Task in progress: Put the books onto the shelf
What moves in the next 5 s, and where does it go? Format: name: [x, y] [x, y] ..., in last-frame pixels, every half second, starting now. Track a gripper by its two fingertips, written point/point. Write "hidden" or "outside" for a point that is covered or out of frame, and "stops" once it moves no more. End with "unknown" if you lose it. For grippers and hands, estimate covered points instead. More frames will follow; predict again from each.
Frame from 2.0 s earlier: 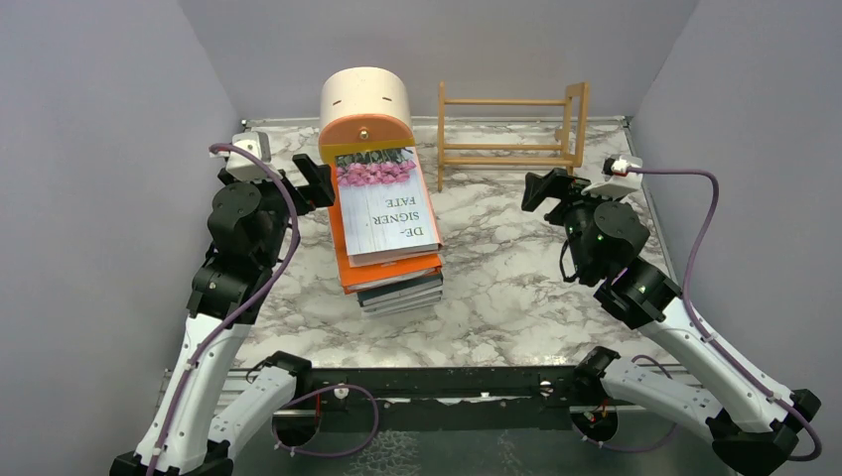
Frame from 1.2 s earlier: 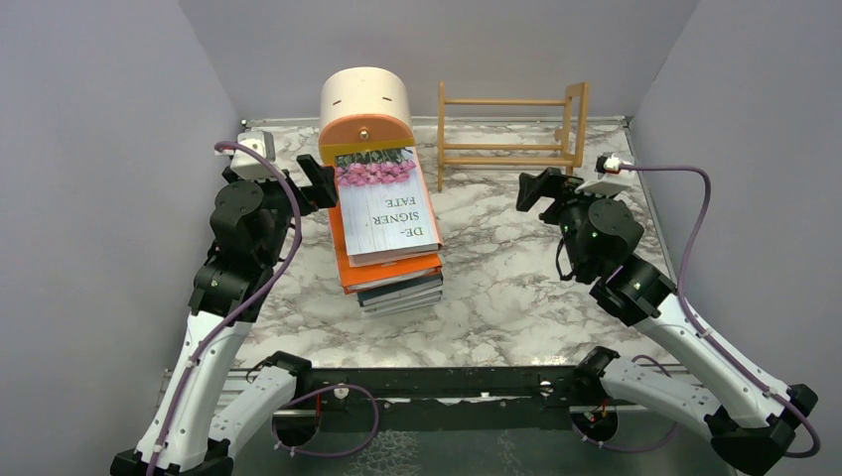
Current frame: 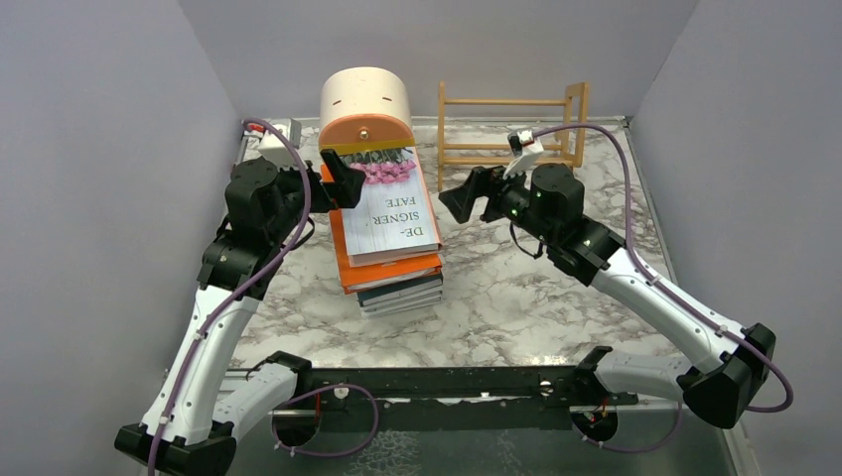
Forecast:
white and pink floral book: [385, 204] [385, 204] [393, 202] [406, 200] [421, 194] [432, 176] [452, 148] [483, 101] [484, 95] [473, 101] [462, 108]
robot's left gripper: [323, 174]/[364, 172] [336, 183]/[375, 182] [350, 182]/[386, 182] [364, 177]/[398, 178] [389, 175]/[420, 179] [399, 152]/[431, 157] [332, 112]/[379, 107] [318, 149]/[363, 143] [323, 165]/[367, 158] stops
robot's right gripper: [441, 194]/[475, 185] [421, 204]/[447, 194] [412, 209]/[435, 200] [413, 208]/[434, 202] [418, 204]/[434, 200] [433, 190]/[438, 189] [448, 170]/[455, 169] [479, 93]/[492, 94] [479, 106]/[493, 107] [473, 112]/[487, 112] [454, 121]/[468, 120]

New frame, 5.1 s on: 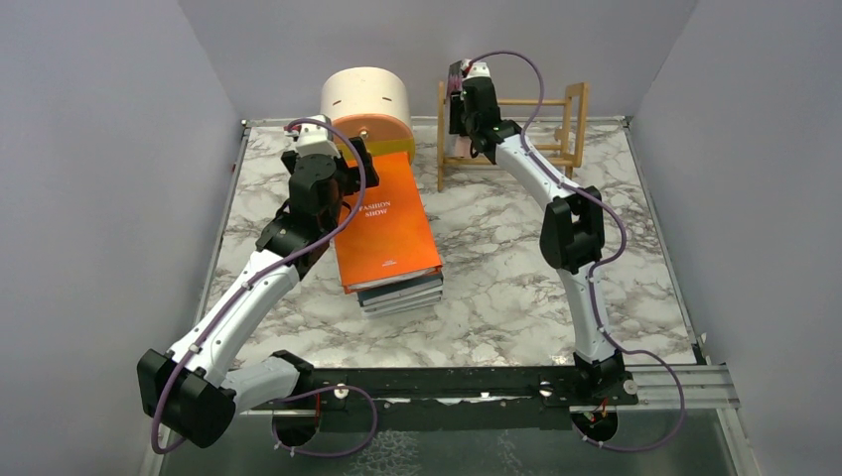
large orange book: [382, 220] [382, 220] [382, 220] [382, 220] [382, 220] [382, 220] [386, 218] [391, 217] [397, 214] [410, 210] [427, 192]
robot's left gripper: [324, 163]/[367, 154] [322, 163]/[365, 154] [319, 162]/[362, 153] [314, 169]/[359, 159] [313, 176]/[359, 168] [324, 192]/[368, 187] [331, 197]/[374, 192] [342, 196]/[384, 192] [355, 192]/[395, 188] [376, 187]/[416, 186] [393, 158]/[433, 159]
robot's right gripper: [452, 121]/[466, 120] [440, 125]/[468, 124] [440, 135]/[468, 136] [445, 125]/[475, 126] [445, 148]/[470, 145] [444, 189]/[461, 185] [418, 214]/[434, 208] [416, 216]/[431, 211] [414, 219]/[429, 215] [416, 217]/[427, 215] [429, 204]/[433, 203]

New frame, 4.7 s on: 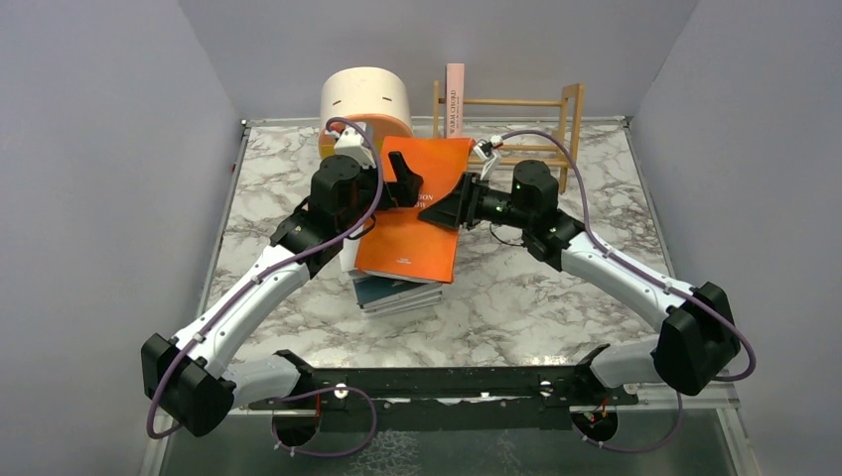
white and pink floral book: [454, 112] [454, 112] [454, 112] [454, 112] [454, 112] [453, 113] [449, 113] [441, 113] [433, 114] stops
large orange book: [416, 208] [434, 181] [474, 119] [521, 90] [498, 88] [487, 96] [479, 103] [476, 103] [462, 103] stops
robot's left gripper: [382, 179]/[422, 179] [388, 141]/[431, 140] [320, 136]/[371, 126] [313, 148]/[362, 139] [313, 153]/[360, 144] [315, 154]/[361, 145] [314, 158]/[359, 148] [313, 160]/[358, 151] stops
robot's right gripper: [420, 215]/[427, 213] [436, 194]/[440, 193] [472, 129]/[477, 128] [514, 103]/[519, 103] [495, 98]/[499, 99] [484, 111]/[487, 112] [474, 112]/[481, 113] [452, 114]/[477, 118] [440, 116]/[463, 121] [432, 112]/[452, 117] [439, 114]/[461, 119]

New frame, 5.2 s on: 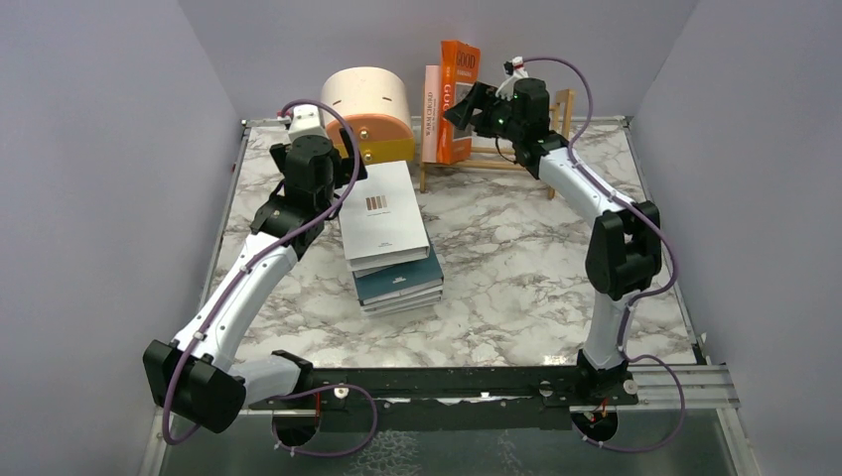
robot's left gripper: [308, 163]/[353, 153] [307, 164]/[352, 153] [308, 165]/[353, 154] [309, 166]/[353, 155] [309, 166]/[353, 155] [308, 166]/[352, 155] [308, 166]/[352, 154] [304, 167]/[348, 155] [318, 189]/[361, 180] [326, 196]/[367, 187] [347, 201]/[387, 194]
robot's right gripper: [447, 114]/[470, 119] [477, 111]/[499, 118] [476, 126]/[498, 130] [462, 129]/[484, 130] [460, 135]/[481, 136] [458, 124]/[479, 125] [455, 119]/[477, 120] [467, 120]/[490, 123] [476, 139]/[501, 138] [443, 200]/[460, 196] [427, 218]/[440, 213]

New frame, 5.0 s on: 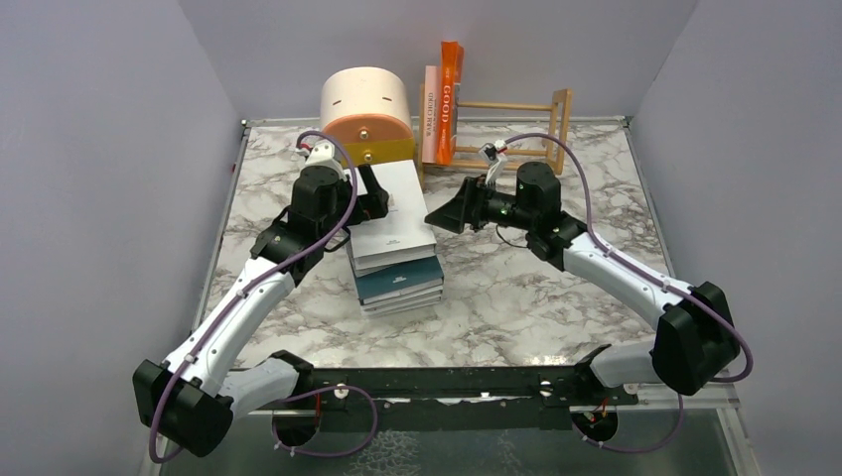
white book with brown stripes: [387, 212] [390, 210] [393, 208] [396, 208] [403, 207] [422, 199] [446, 179] [499, 105] [498, 98] [481, 107] [474, 116]
robot's left gripper: [347, 201]/[387, 194] [357, 203]/[398, 197] [358, 201]/[398, 195] [357, 204]/[397, 199] [368, 199]/[406, 195] [392, 188]/[430, 186] [392, 153]/[435, 151] [342, 163]/[389, 156] [334, 175]/[381, 169] [333, 178]/[380, 173] [327, 178]/[373, 172]
robot's right gripper: [427, 218]/[440, 213] [421, 222]/[432, 219] [420, 221]/[432, 220] [418, 223]/[431, 223] [415, 223]/[426, 223] [422, 218]/[432, 219] [441, 206]/[445, 206] [482, 136]/[493, 136] [486, 118]/[499, 118] [472, 128]/[484, 128] [466, 139]/[478, 139]

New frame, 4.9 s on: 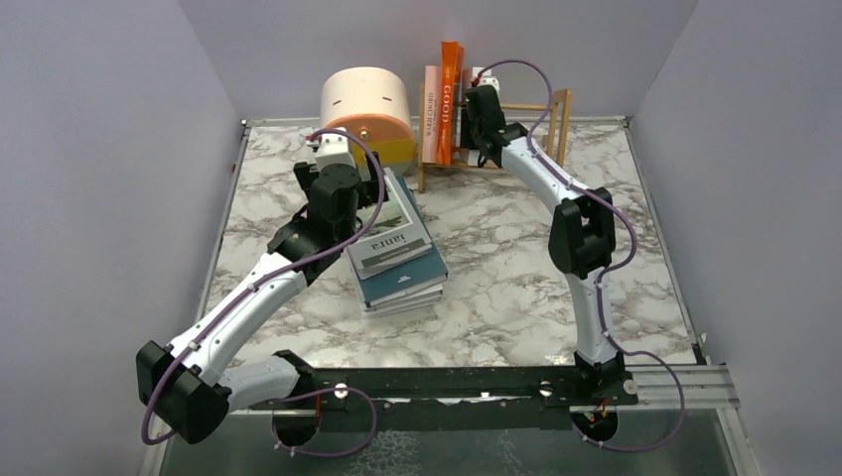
gray book with cover photo: [382, 225] [382, 225] [382, 225] [382, 225] [382, 225] [382, 225] [383, 225] [392, 221] [401, 218] [412, 215] [418, 212]
robot's left gripper: [328, 178]/[374, 172] [327, 179]/[373, 173] [328, 179]/[373, 173] [327, 184]/[372, 177] [324, 195]/[368, 187] [332, 207]/[375, 200] [335, 209]/[378, 203] [351, 206]/[392, 201] [365, 208]/[404, 204] [376, 205]/[413, 202] [393, 198]/[429, 197]
robot's right gripper: [468, 138]/[480, 138] [462, 139]/[477, 139] [456, 137]/[478, 138] [466, 127]/[491, 128] [452, 160]/[477, 159] [429, 206]/[447, 203] [413, 217]/[429, 214] [411, 219]/[427, 216] [415, 224]/[432, 221] [420, 225]/[434, 224] [430, 217]/[442, 216]

